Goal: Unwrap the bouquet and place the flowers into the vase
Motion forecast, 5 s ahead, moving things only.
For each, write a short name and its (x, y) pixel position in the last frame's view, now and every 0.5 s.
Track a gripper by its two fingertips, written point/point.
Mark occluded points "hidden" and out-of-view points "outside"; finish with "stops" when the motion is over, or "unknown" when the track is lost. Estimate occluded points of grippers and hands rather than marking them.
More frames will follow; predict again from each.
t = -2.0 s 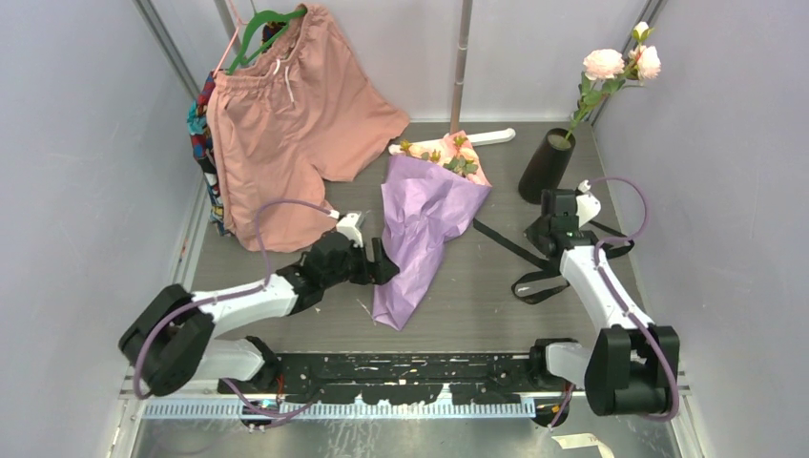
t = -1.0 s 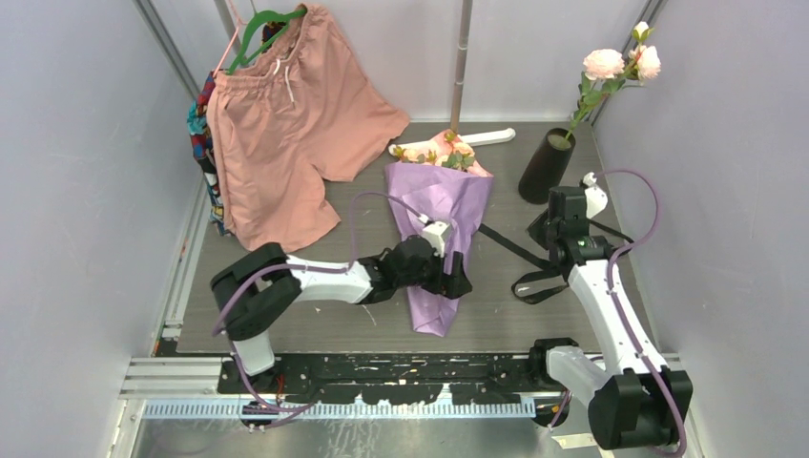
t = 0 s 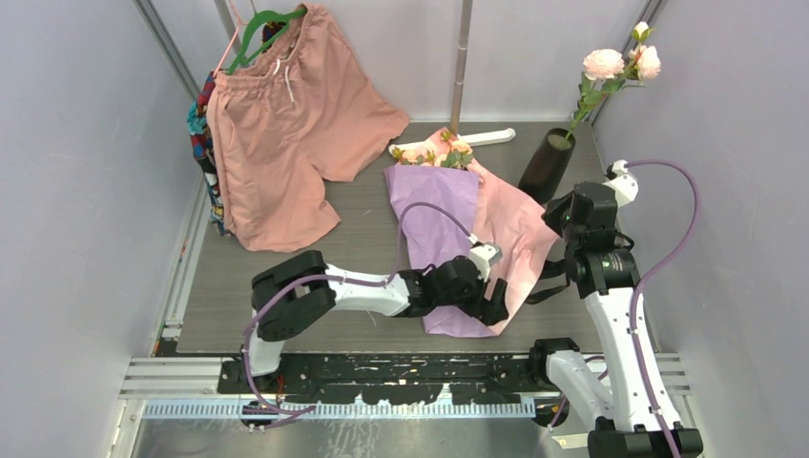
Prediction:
purple and pink wrapping paper: (465, 238) (465, 238) (465, 237) (465, 237) (465, 237) (465, 237) (462, 236) (458, 235) (454, 234) (436, 237) (429, 237)
robot's left gripper: (484, 299)/(508, 314) (473, 295)/(496, 306) (462, 277)/(485, 284) (456, 267)/(478, 273) (457, 249)/(481, 260) (419, 248)/(445, 262) (407, 254)/(434, 267) (411, 261)/(438, 277) (393, 250)/(421, 266) (394, 252)/(423, 269) (379, 238)/(410, 252)
robot's right gripper: (553, 204)/(553, 204) (523, 229)/(523, 230) (511, 239)/(513, 241) (503, 245)/(507, 248) (476, 221)/(499, 233) (457, 223)/(477, 233) (427, 220)/(446, 226) (390, 222)/(409, 224) (369, 246)/(386, 249) (331, 258)/(358, 255) (367, 229)/(393, 228)

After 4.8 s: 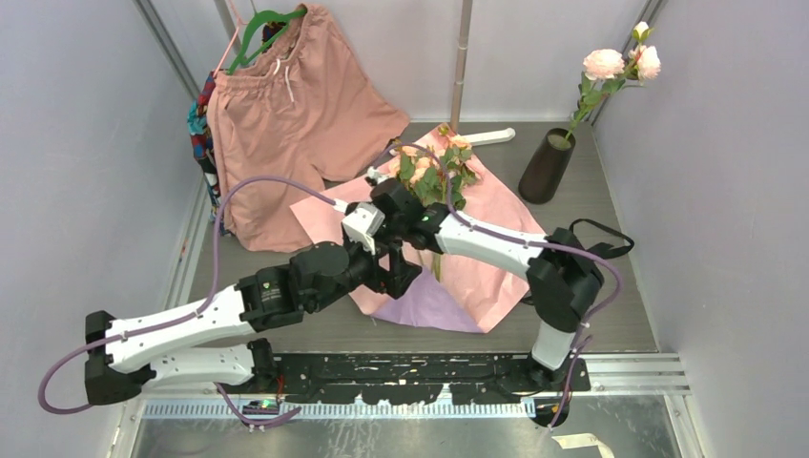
robot's left gripper: (391, 249)/(421, 267) (371, 233)/(402, 241) (381, 250)/(409, 258) (407, 282)/(426, 290) (394, 287)/(418, 290) (399, 293)/(424, 297) (397, 314)/(421, 318) (397, 314)/(422, 319) (401, 343)/(425, 352) (386, 333)/(411, 341) (366, 324)/(393, 332)
robot's right gripper: (346, 245)/(373, 242) (399, 244)/(425, 244) (398, 291)/(425, 287) (411, 322)/(439, 319) (373, 381)/(402, 363) (380, 358)/(409, 340) (441, 267)/(475, 262) (447, 231)/(481, 233) (430, 235)/(455, 235) (431, 236)/(445, 236) (432, 233)/(442, 233)

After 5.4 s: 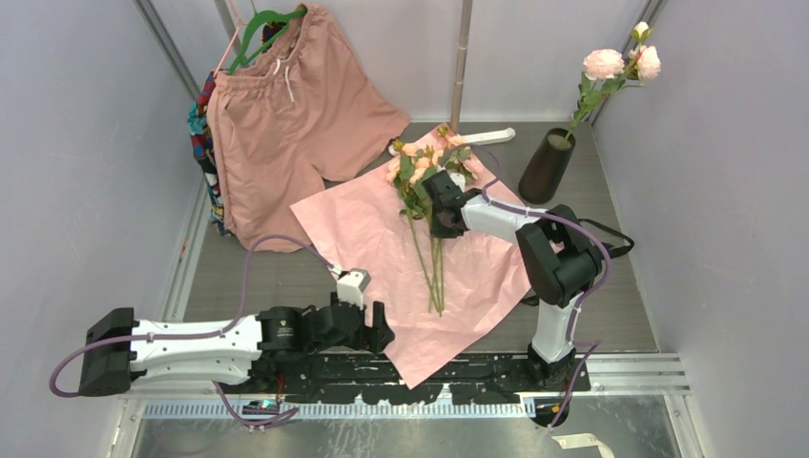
peach rose stem with bud: (446, 194) (444, 194) (444, 194) (444, 194) (445, 197) (447, 201) (448, 205) (451, 209) stops
pink rose stem: (450, 213) (450, 213) (450, 213) (450, 213) (450, 217) (450, 222) (450, 228) (452, 233) (453, 237) stops
robot's left gripper: (366, 326)/(393, 334) (367, 326)/(395, 334) (370, 327)/(397, 336) (370, 326)/(397, 334) (366, 323)/(393, 331) (369, 316)/(398, 326) (375, 296)/(403, 304) (375, 297)/(403, 305) (377, 300)/(405, 309) stops
robot's right gripper: (439, 236)/(441, 236) (437, 234)/(442, 234) (436, 232)/(442, 232) (434, 232)/(442, 233) (438, 235)/(438, 235) (439, 214)/(440, 214) (445, 247)/(445, 247) (446, 252)/(448, 252) (447, 257)/(453, 258) stops

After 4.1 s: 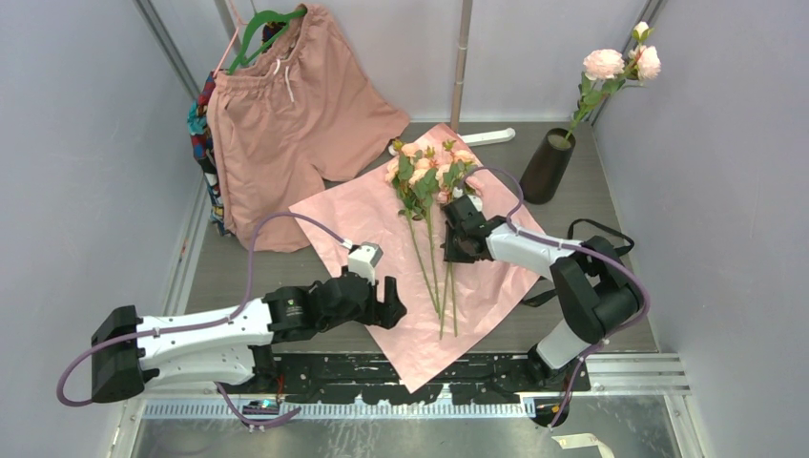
peach rose stem with bud: (454, 213) (455, 213) (456, 213) (462, 211) (465, 209) (466, 202) (470, 189) (462, 185) (448, 203) (446, 202) (453, 195)
robot's left gripper: (378, 300)/(405, 309) (381, 301)/(408, 310) (381, 301)/(409, 310) (380, 301)/(407, 311) (398, 265)/(424, 269) (447, 236)/(463, 235) (467, 229)/(468, 229) (456, 230)/(457, 231) (442, 243)/(443, 243) (442, 243)/(443, 244) (450, 235)/(450, 235)
robot's right gripper: (447, 259)/(455, 259) (449, 256)/(455, 257) (453, 262)/(457, 263) (457, 265)/(457, 265) (461, 245)/(461, 245) (458, 258)/(458, 258) (460, 257)/(460, 257) (457, 246)/(470, 245) (451, 216)/(466, 215) (447, 212)/(461, 212) (445, 209)/(458, 210)

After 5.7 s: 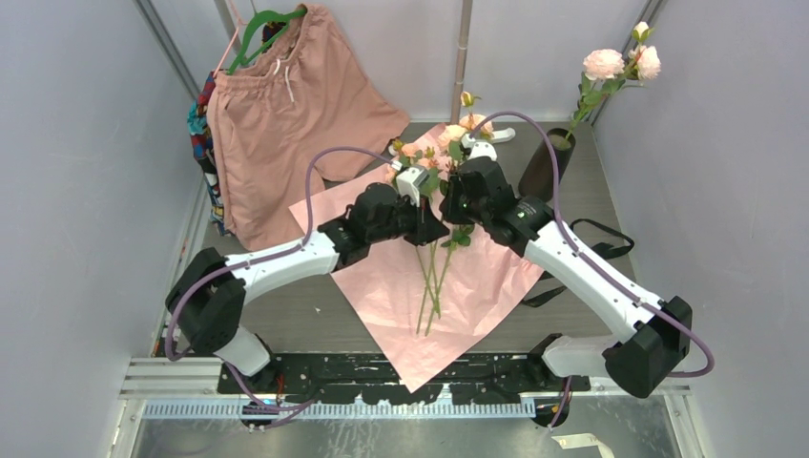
peach rose stem with bud: (451, 185) (457, 157) (492, 100) (530, 46) (561, 26) (582, 20) (592, 35) (591, 57) (586, 70) stops
robot's left gripper: (448, 231)/(449, 231) (433, 222)/(450, 231) (412, 232)/(429, 243) (406, 242)/(424, 253) (407, 246)/(425, 256) (408, 247)/(425, 256) (408, 248)/(425, 257) (408, 247)/(424, 256) (409, 250)/(425, 259) (411, 251)/(426, 260) (394, 240)/(417, 246)
robot's right gripper: (444, 206)/(447, 206) (443, 182)/(446, 182) (484, 119)/(488, 119) (532, 57)/(536, 57) (572, 19)/(576, 20) (601, 16)/(605, 16) (592, 45)/(596, 46) (571, 87)/(580, 90) (560, 77)/(593, 87) (569, 65)/(597, 75) (471, 121)/(503, 120)

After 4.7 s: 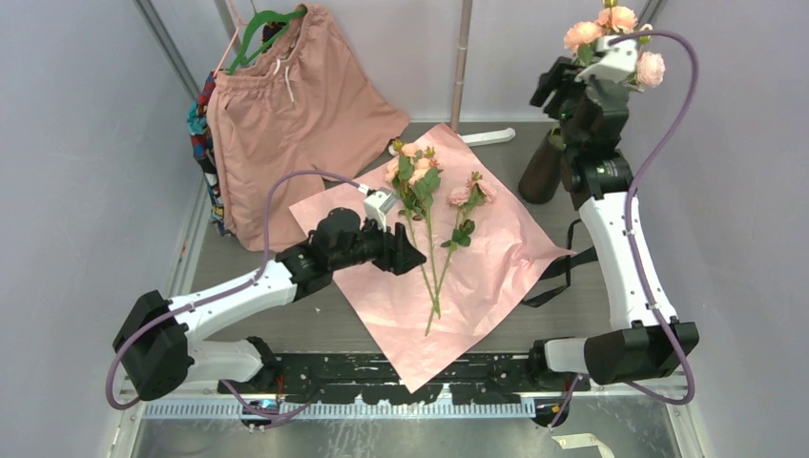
pink rose stem: (456, 235) (456, 235) (456, 235) (456, 235) (456, 235) (453, 233) (450, 232) (436, 208) (421, 181) (414, 158) (415, 145)
robot's left gripper: (409, 248)/(425, 257) (382, 235)/(414, 240) (367, 242)/(401, 244) (366, 250)/(399, 251) (368, 253)/(400, 254) (368, 254)/(400, 256) (368, 254)/(400, 256) (370, 255)/(400, 257) (407, 237)/(426, 243) (423, 236)/(433, 241) (403, 230)/(421, 242)
robot's right gripper: (541, 76)/(572, 83) (463, 151)/(492, 151) (426, 215)/(449, 212) (430, 229)/(450, 227) (437, 240)/(457, 239) (445, 248)/(449, 248) (443, 249)/(449, 249) (448, 240)/(448, 240) (429, 201)/(430, 201) (414, 200)/(415, 199) (419, 193)/(420, 193)

